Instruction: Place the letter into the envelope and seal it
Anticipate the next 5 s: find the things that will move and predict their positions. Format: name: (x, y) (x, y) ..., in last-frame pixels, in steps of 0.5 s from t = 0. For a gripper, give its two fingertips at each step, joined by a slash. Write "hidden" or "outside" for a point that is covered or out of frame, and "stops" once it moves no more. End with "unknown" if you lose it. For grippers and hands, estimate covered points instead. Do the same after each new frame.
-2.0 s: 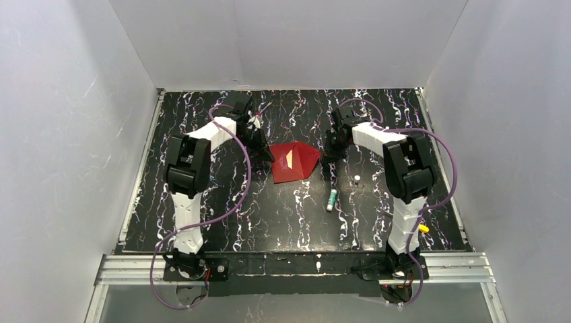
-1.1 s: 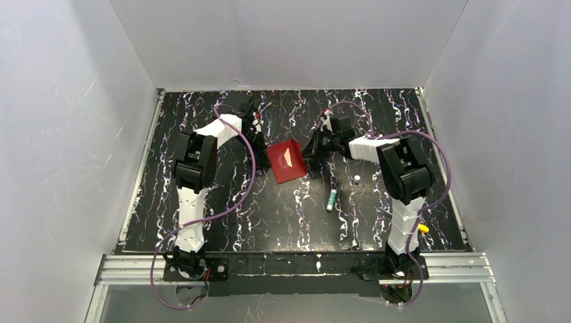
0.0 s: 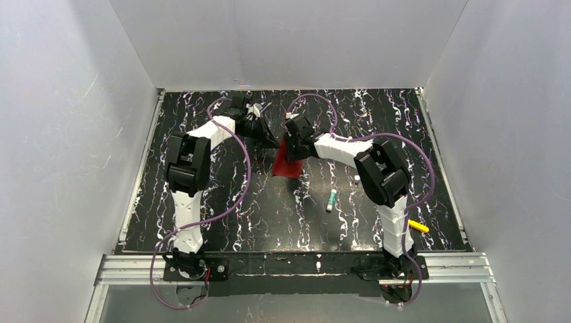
robot's left gripper: (281, 146)/(281, 146) (268, 153)/(270, 151) (288, 149)/(288, 149) (283, 155)/(283, 155) (280, 156)/(280, 156) (278, 156)/(278, 156) (278, 156)/(278, 156) (272, 153)/(272, 153) stops
robot's right gripper: (289, 159)/(294, 158) (290, 159)/(294, 158) (292, 158)/(293, 158) (292, 158)/(293, 158) (286, 150)/(288, 150) (285, 150)/(286, 149) (278, 152)/(279, 151) (279, 157)/(281, 156) (278, 157)/(283, 155) (277, 159)/(287, 153) (281, 157)/(281, 157)

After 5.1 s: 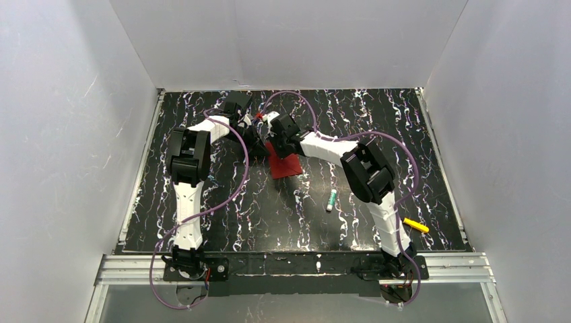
red envelope: (284, 159) (283, 160) (281, 161) (276, 168) (270, 170) (265, 171) (264, 169) (260, 166) stops
robot's left gripper: (270, 155)/(270, 155) (270, 155)/(270, 155) (269, 155)/(269, 155) (270, 156)/(270, 156) (269, 151)/(269, 150) (262, 173)/(262, 173) (259, 175)/(259, 175) (258, 175)/(258, 175) (253, 156)/(253, 156) (249, 163)/(249, 163) (249, 162)/(249, 162)
robot's right gripper: (281, 157)/(281, 157) (275, 160)/(281, 155) (275, 161)/(278, 159) (271, 164)/(272, 163) (281, 171)/(286, 169) (274, 174)/(281, 169) (267, 172)/(275, 166) (261, 166)/(267, 162) (264, 165)/(266, 163) (256, 165)/(258, 164) (251, 165)/(253, 164)

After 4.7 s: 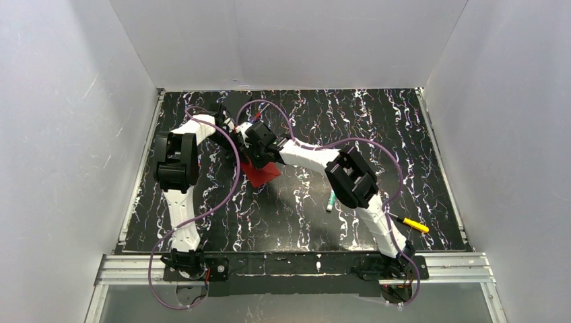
green and white glue stick: (331, 200) (331, 200) (331, 200) (331, 200) (331, 200) (331, 200) (331, 200) (329, 195) (303, 149) (292, 138) (291, 135)
robot's left gripper: (249, 162)/(249, 162) (249, 162)/(249, 162) (249, 162)/(249, 162) (250, 161)/(250, 161) (244, 148)/(251, 143) (203, 151)/(226, 140) (208, 157)/(229, 144) (244, 156)/(261, 147) (278, 153)/(288, 149) (289, 140)/(293, 138) (294, 138)/(294, 138)
robot's right gripper: (253, 165)/(255, 164) (250, 166)/(252, 164) (256, 169)/(257, 167) (271, 171)/(273, 169) (297, 154)/(311, 151) (329, 186)/(347, 186) (327, 195)/(340, 196) (327, 190)/(332, 191) (300, 139)/(305, 140) (289, 129)/(293, 131) (288, 127)/(292, 129)

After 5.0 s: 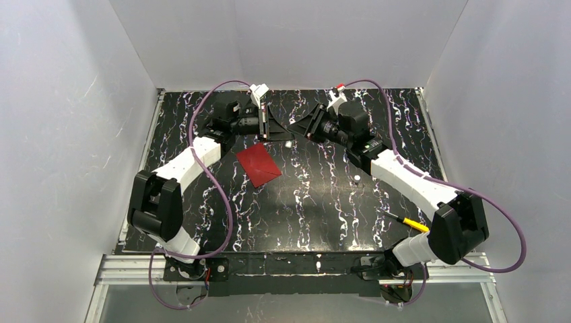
robot's right gripper: (288, 126)/(293, 129) (290, 119)/(298, 122) (290, 126)/(294, 128) (290, 125)/(294, 126) (291, 126)/(293, 126) (289, 114)/(303, 119) (287, 122)/(292, 124) (287, 124)/(288, 124) (288, 122)/(288, 121) (287, 111)/(301, 112) (281, 119)/(287, 120)

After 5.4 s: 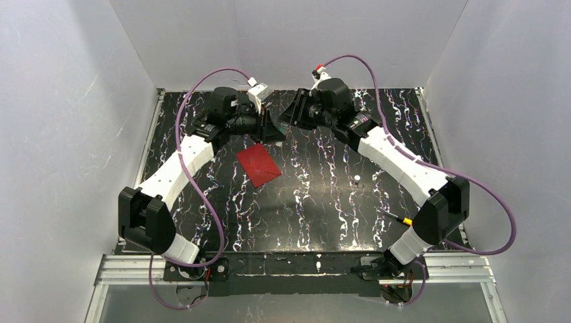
green and white glue stick: (282, 132) (281, 132) (286, 139) (285, 129) (283, 125) (285, 129) (289, 133) (289, 124) (292, 121) (289, 116) (285, 112)
robot's left gripper: (284, 136)/(285, 137) (284, 135)/(285, 136) (290, 142)/(290, 143) (289, 130)/(290, 131) (284, 129)/(286, 129) (286, 133)/(287, 134) (293, 135)/(293, 136) (292, 126)/(293, 127) (294, 123)/(295, 123) (295, 120)/(296, 119) (289, 115)/(290, 113)
robot's right gripper: (279, 117)/(288, 120) (280, 121)/(283, 121) (282, 127)/(283, 125) (276, 114)/(288, 111) (281, 112)/(288, 113) (284, 116)/(285, 115) (287, 118)/(287, 115) (284, 106)/(288, 105) (286, 103)/(289, 104) (285, 103)/(295, 106) (292, 114)/(306, 113)

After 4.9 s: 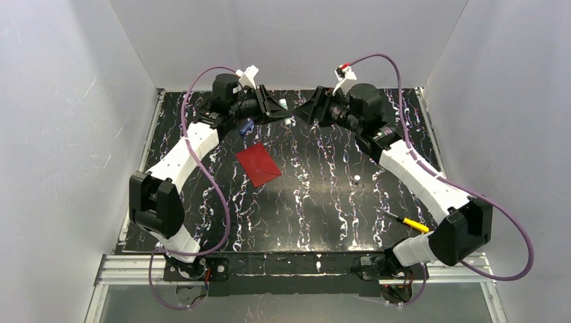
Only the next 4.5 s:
green and white glue stick: (285, 112) (287, 110) (288, 109) (284, 117) (280, 131) (278, 137) (273, 139) (266, 139) stops
robot's left gripper: (289, 115)/(290, 114) (290, 114)/(291, 112) (289, 112)/(291, 111) (279, 119)/(288, 109) (278, 134)/(282, 126) (280, 136)/(280, 134) (275, 138)/(276, 136) (266, 139)/(268, 138) stops
robot's right gripper: (292, 111)/(307, 111) (281, 124)/(294, 121) (286, 116)/(291, 116) (285, 122)/(289, 120) (285, 140)/(287, 136) (285, 142)/(286, 138) (294, 138)/(308, 130) (345, 163)/(366, 166) (355, 178)/(369, 180) (354, 178)/(362, 179)

